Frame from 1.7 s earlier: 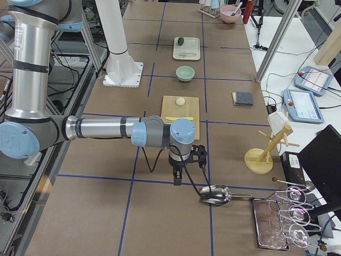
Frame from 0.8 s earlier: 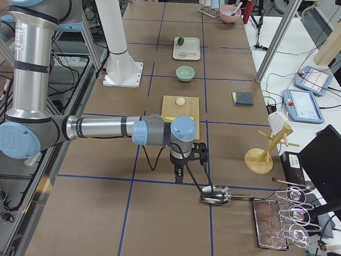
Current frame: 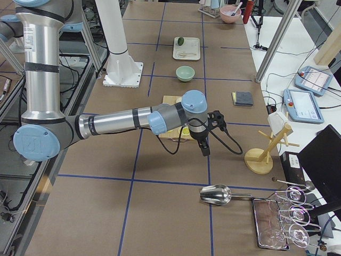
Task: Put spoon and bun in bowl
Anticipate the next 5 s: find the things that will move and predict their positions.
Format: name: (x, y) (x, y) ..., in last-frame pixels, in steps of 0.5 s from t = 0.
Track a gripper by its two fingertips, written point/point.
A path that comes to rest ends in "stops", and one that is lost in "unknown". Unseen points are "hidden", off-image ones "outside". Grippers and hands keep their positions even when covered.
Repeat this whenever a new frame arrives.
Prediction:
robot's left gripper: outside/(198, 2) (208, 5)/(200, 8) (207, 15)/(201, 19) (198, 30)/(195, 34) (190, 45)/(190, 49) (189, 50)/(189, 53) (188, 52)/(188, 55) (188, 53)/(188, 55) (189, 53)/(189, 54) (190, 51)/(190, 52) (191, 58)/(192, 59)
robot's right gripper: (198, 138)/(205, 154) (198, 137)/(205, 153) (196, 140)/(202, 157) (194, 141)/(199, 158) (193, 142)/(198, 159) stops

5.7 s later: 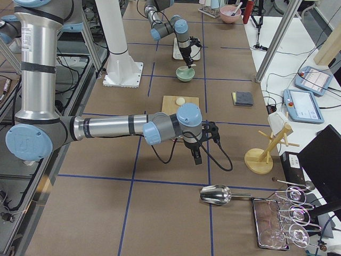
round white bun: (181, 101) (181, 101) (181, 101) (181, 101) (181, 101) (181, 101) (181, 101) (182, 95) (185, 85) (188, 75) (188, 73)
robot's left gripper: (188, 67)/(189, 68) (186, 64)/(189, 68) (189, 45)/(188, 52) (204, 17)/(199, 23) (203, 2)/(200, 8) outside/(189, 2) outside/(186, 2) stops
robot's right gripper: (193, 144)/(198, 161) (193, 145)/(197, 162) (195, 136)/(201, 153) (193, 114)/(200, 129) (190, 91)/(194, 104) (182, 89)/(185, 100) (181, 93)/(183, 103) (181, 97)/(183, 102) (184, 92)/(184, 93) (189, 72)/(189, 73) (188, 70)/(188, 70)

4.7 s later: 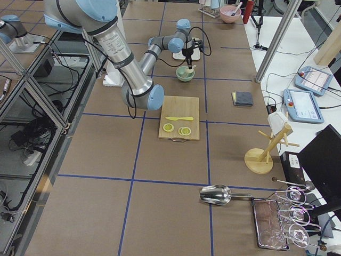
robot's right gripper: (190, 69)/(190, 69) (187, 69)/(187, 72) (190, 65)/(192, 72) (204, 75)/(207, 84) (211, 104)/(219, 115) (192, 148)/(198, 164) (179, 164)/(181, 182) (177, 165)/(180, 183) stops

